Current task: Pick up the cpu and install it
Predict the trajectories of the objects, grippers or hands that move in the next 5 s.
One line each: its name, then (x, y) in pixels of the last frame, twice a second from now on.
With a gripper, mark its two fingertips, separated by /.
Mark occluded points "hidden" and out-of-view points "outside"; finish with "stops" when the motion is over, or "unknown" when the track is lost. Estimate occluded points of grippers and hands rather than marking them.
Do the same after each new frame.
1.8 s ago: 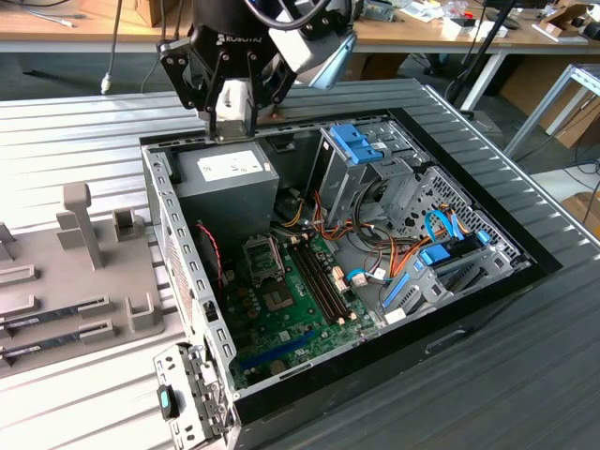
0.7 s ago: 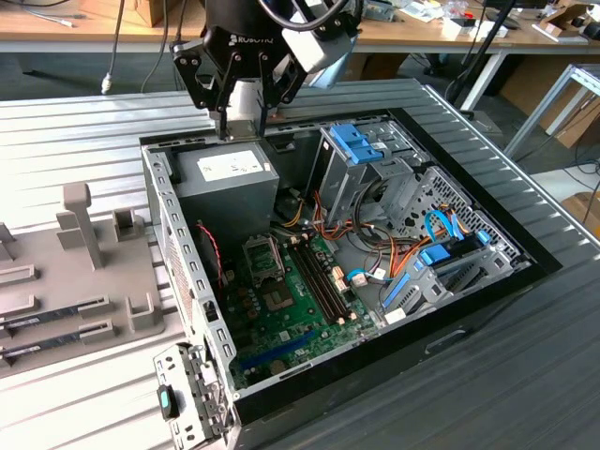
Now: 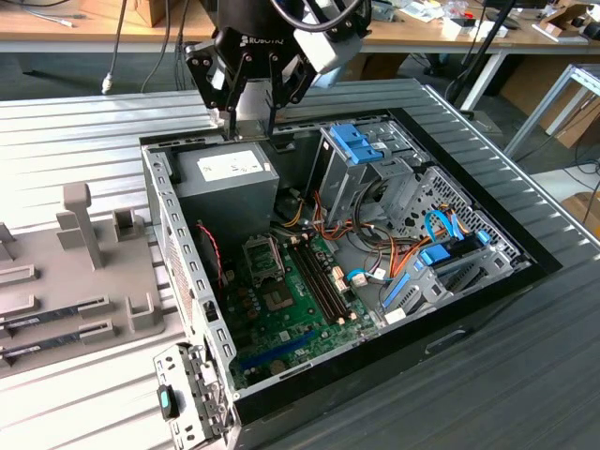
square silver CPU chip: (250, 130) (255, 130) (260, 130) (265, 129) (270, 129) (275, 131) (276, 133) stops
gripper: (264, 130)/(232, 133) (269, 130)/(237, 133) (274, 130)/(243, 133) (279, 130)/(248, 133) (284, 130)/(253, 132) (288, 131)/(258, 134) (289, 133)/(259, 136) stops

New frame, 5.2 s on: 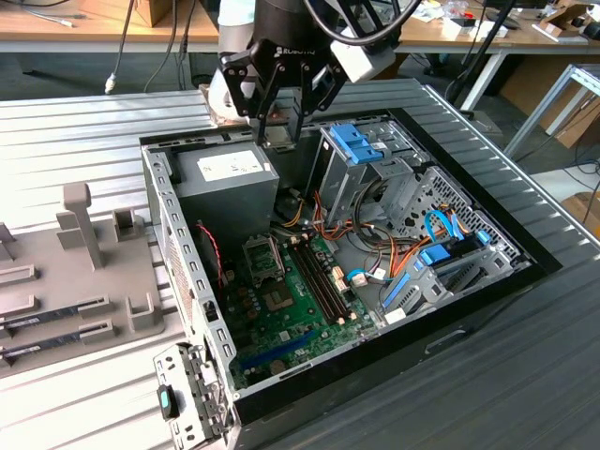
square silver CPU chip: (277, 136) (278, 137) (278, 138) (279, 139) (279, 140) (279, 140) (279, 141) (279, 142) (279, 144) (279, 145) (280, 149)
gripper: (291, 137)/(260, 140) (291, 138)/(261, 141) (292, 139)/(261, 141) (292, 140)/(261, 142) (292, 140)/(262, 143) (292, 141)/(262, 144) (293, 142)/(262, 145) (293, 143)/(262, 146) (293, 145)/(262, 148) (292, 147)/(262, 150) (294, 152)/(264, 155)

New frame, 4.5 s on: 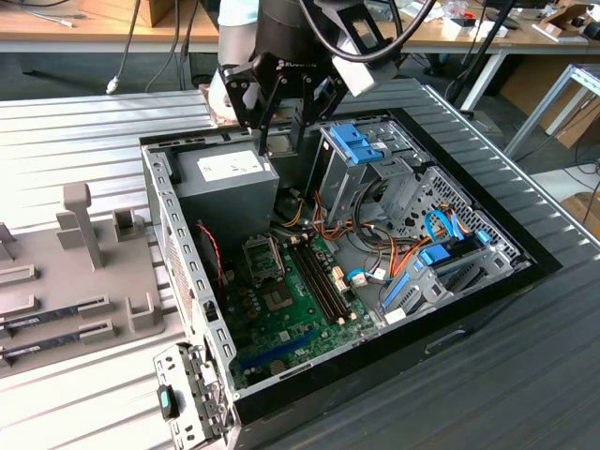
square silver CPU chip: (279, 145) (280, 149) (282, 153) (283, 157) (284, 160) (285, 162) (285, 165) (286, 168) (287, 170) stops
gripper: (292, 147)/(262, 150) (294, 152)/(264, 155) (295, 155)/(265, 158) (296, 157)/(266, 161) (297, 161)/(266, 164) (298, 163)/(267, 166) (298, 165)/(268, 169) (299, 168)/(269, 172) (300, 170)/(269, 174) stops

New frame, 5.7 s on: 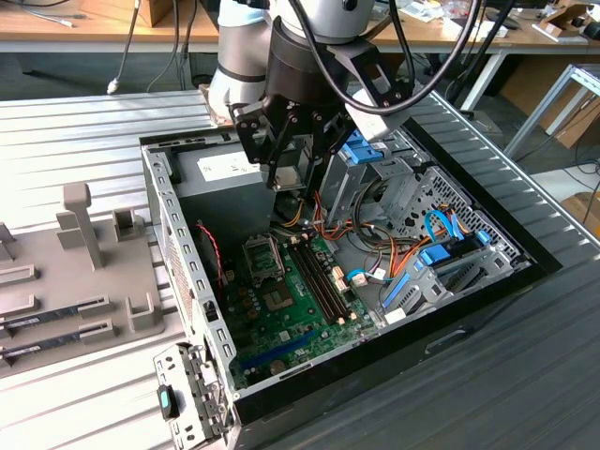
square silver CPU chip: (288, 177) (288, 179) (289, 181) (289, 183) (288, 185) (288, 186) (288, 188) stops
gripper: (301, 178)/(270, 182) (301, 180)/(271, 184) (301, 181)/(271, 185) (301, 183)/(271, 187) (300, 184)/(270, 188) (300, 186)/(270, 190) stops

